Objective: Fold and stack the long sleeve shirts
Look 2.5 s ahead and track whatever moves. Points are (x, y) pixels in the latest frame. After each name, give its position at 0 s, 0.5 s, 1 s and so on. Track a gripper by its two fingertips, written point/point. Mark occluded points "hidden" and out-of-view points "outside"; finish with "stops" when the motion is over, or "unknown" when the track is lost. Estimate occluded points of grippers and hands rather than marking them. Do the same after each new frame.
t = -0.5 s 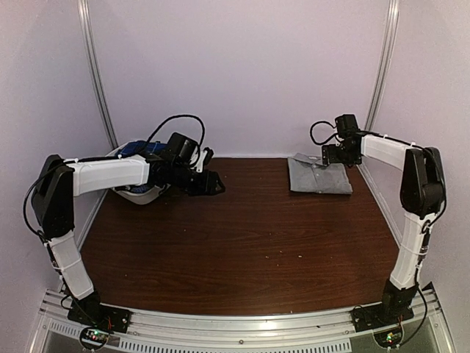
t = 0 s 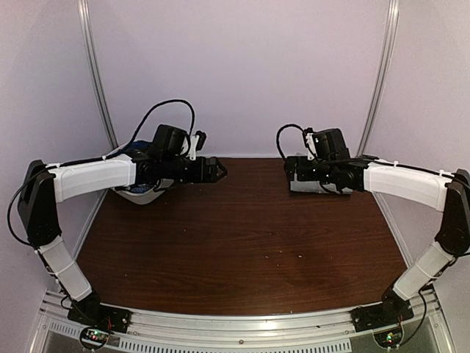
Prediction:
robot's left gripper: (204, 174)/(226, 173) (185, 175)/(207, 176) (177, 172)/(199, 173) (176, 171)/(198, 173) (174, 173)/(198, 176) (170, 167)/(195, 169)
robot's right gripper: (286, 166)/(312, 166) (283, 178)/(310, 180) (304, 168)/(331, 175) (309, 166)/(336, 173) stops

